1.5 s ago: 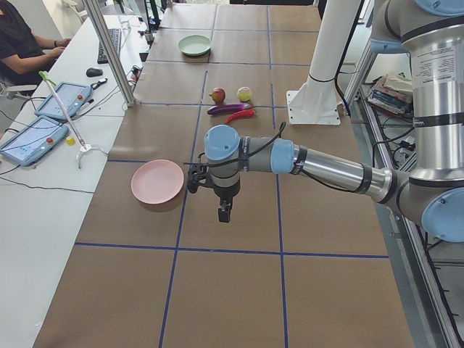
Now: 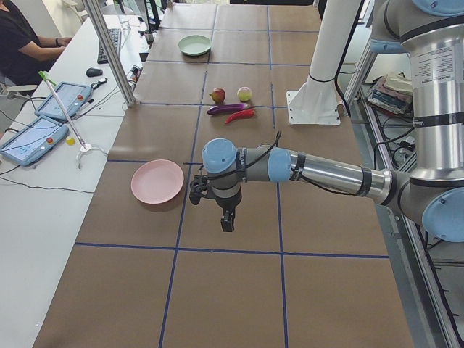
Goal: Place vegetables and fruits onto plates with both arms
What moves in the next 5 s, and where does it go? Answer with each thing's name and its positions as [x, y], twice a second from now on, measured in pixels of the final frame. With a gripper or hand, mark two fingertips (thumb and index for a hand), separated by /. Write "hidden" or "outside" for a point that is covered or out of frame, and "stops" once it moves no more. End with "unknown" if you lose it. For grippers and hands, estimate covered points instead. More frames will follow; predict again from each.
yellow-green peach: [244, 94] [244, 94] [244, 94] [244, 94] [244, 94] [244, 94] [244, 94] [244, 94] [244, 94] [244, 94] [228, 75]
human hand (nearer the camera) on the left: [63, 48]/[67, 48] [63, 48]/[67, 48] [63, 49]/[67, 49] [61, 54]/[64, 54] [58, 58]/[62, 58] [57, 60]/[61, 61] stops
human hand (farther from the camera) on the right: [69, 39]/[72, 41] [69, 39]/[72, 41] [69, 39]/[72, 41] [68, 40]/[71, 42] [67, 41]/[70, 43] [66, 43]/[69, 45] [65, 44]/[68, 46] stops
robot's left gripper: [232, 232]/[236, 207] [236, 243]/[238, 217] [230, 235]/[233, 209] [227, 234]/[231, 209] [228, 235]/[232, 209] [228, 235]/[232, 209] [229, 236]/[232, 211] [229, 237]/[233, 212] [229, 238]/[232, 212] [229, 237]/[232, 212] [229, 234]/[232, 208]
robot's right gripper: [245, 7]/[244, 2] [245, 7]/[243, 2] [244, 7]/[243, 2] [241, 10]/[239, 7] [228, 23]/[227, 21] [226, 52]/[227, 49] [233, 80]/[235, 73] [239, 93]/[241, 84] [242, 99]/[244, 89] [242, 100]/[244, 91] [227, 83]/[229, 75]

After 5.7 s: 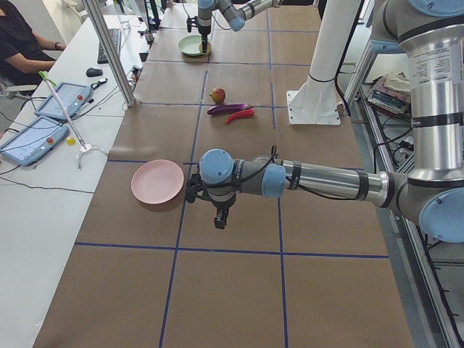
yellow-green peach: [205, 48] [194, 42] stops
red pomegranate: [218, 95] [218, 95] [218, 95] [218, 95] [218, 95] [218, 95] [218, 95] [218, 95] [217, 93] [214, 85] [211, 78]
purple eggplant: [228, 109] [228, 109] [228, 109] [228, 109] [225, 107] [215, 101] [197, 111] [176, 126] [160, 140] [157, 156] [155, 171]
human hand (nearer the camera) on the left: [56, 62]/[59, 63] [56, 62]/[59, 63] [51, 66]/[54, 69] [46, 71]/[48, 76] [44, 74]/[45, 80] outside outside outside [50, 69]/[52, 72] [49, 70]/[51, 74] [47, 72]/[49, 76]
robot's left gripper: [219, 214]/[226, 191] [214, 167]/[218, 147] [221, 132]/[221, 117] [227, 112]/[225, 99] [231, 113]/[230, 104] [223, 109]/[222, 104] [186, 110]/[185, 105] [165, 133]/[164, 128] [162, 143]/[161, 138] [154, 157]/[155, 152] [156, 177]/[157, 170]
robot's right gripper: [201, 51]/[200, 42] [193, 47]/[193, 38] [192, 43]/[192, 35] [193, 40]/[193, 33] [195, 42]/[195, 36] [201, 56]/[203, 51] [211, 77]/[214, 72] [218, 93]/[223, 86] [216, 101]/[220, 91] [217, 103]/[219, 94] [211, 91]/[214, 83]

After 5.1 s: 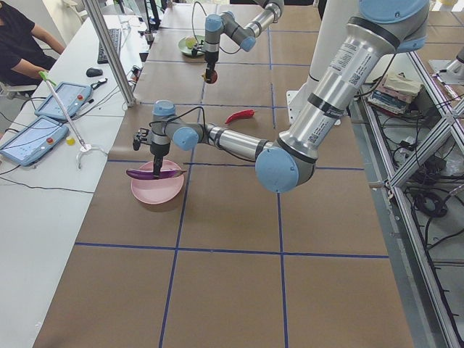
red pomegranate: [210, 76] [203, 57] [196, 39] [201, 40] [204, 42] [198, 45] stops
red chili pepper: [240, 115] [240, 115] [240, 115] [240, 115] [240, 115] [239, 115] [215, 113] [190, 114] [156, 154] [155, 168] [155, 181]
black computer mouse: [94, 72] [94, 72] [94, 72] [94, 72] [94, 72] [94, 72] [94, 72] [93, 71] [85, 69] stops
human hand (nearer the camera) on the left: [47, 72]/[49, 76] [47, 72]/[48, 77] [46, 72]/[48, 77] [46, 72]/[48, 77] [46, 73]/[48, 77] [47, 73]/[49, 77] [70, 70]/[75, 74] [91, 67]/[97, 70] [83, 65]/[90, 67] stops
robot's left gripper: [156, 179]/[158, 168] [168, 165]/[169, 151] [193, 144]/[190, 130] [222, 124]/[217, 111] [238, 120]/[232, 108] [241, 118]/[238, 112] [228, 108]/[227, 105] [191, 115]/[189, 112] [160, 153]/[160, 150] [152, 178]/[153, 175] [159, 180]/[163, 165]
robot's right gripper: [209, 85]/[211, 78] [199, 60]/[199, 53] [197, 47]/[196, 39] [199, 44]/[197, 36] [198, 43]/[196, 34] [197, 43]/[195, 33] [197, 41]/[195, 32] [198, 38]/[198, 32] [209, 38]/[210, 33] [213, 40]/[214, 35] [215, 40]/[216, 35]

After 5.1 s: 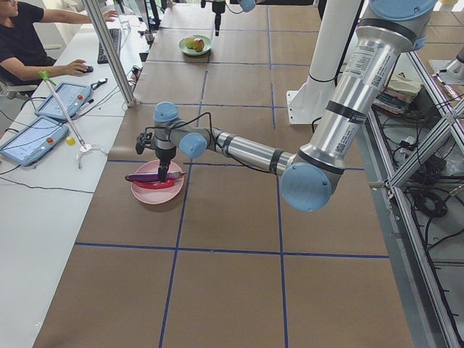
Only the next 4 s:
robot's left gripper: [162, 182]/[167, 165] [178, 197]/[185, 179] [193, 226]/[201, 203] [219, 246]/[223, 220] [233, 251]/[235, 225] [235, 247]/[236, 221] [235, 243]/[237, 218] [234, 236]/[238, 213] [235, 228]/[238, 205]
robot's right gripper: [217, 39]/[217, 33] [220, 22]/[222, 16] [231, 7]/[231, 0] [243, 4]/outside stops

